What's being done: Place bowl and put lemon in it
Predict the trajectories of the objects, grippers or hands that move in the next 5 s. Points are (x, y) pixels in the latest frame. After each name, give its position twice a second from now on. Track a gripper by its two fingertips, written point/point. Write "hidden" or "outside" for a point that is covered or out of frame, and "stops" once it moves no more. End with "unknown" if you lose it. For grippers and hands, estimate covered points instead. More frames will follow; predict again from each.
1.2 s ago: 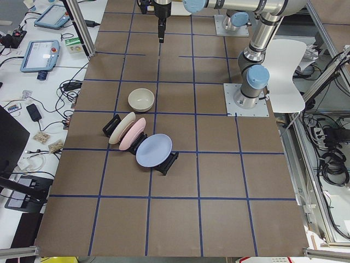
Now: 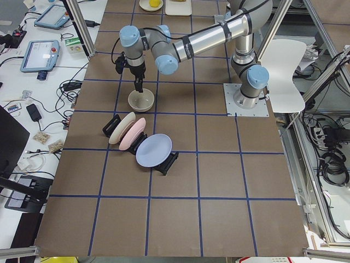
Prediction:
cream bowl: (141, 100) (141, 100) (141, 100) (141, 100) (141, 99) (141, 89) (143, 73) (148, 62) (153, 51) (154, 49) (154, 49)
right gripper: (141, 93)/(139, 89) (140, 101)/(139, 96) (140, 109)/(139, 104) (139, 112)/(139, 108) (139, 112)/(138, 109) (139, 101)/(139, 99) (141, 85)/(141, 83) (148, 73)/(148, 71) (155, 61)/(154, 58) (157, 53)/(156, 50) (157, 48)/(157, 44)

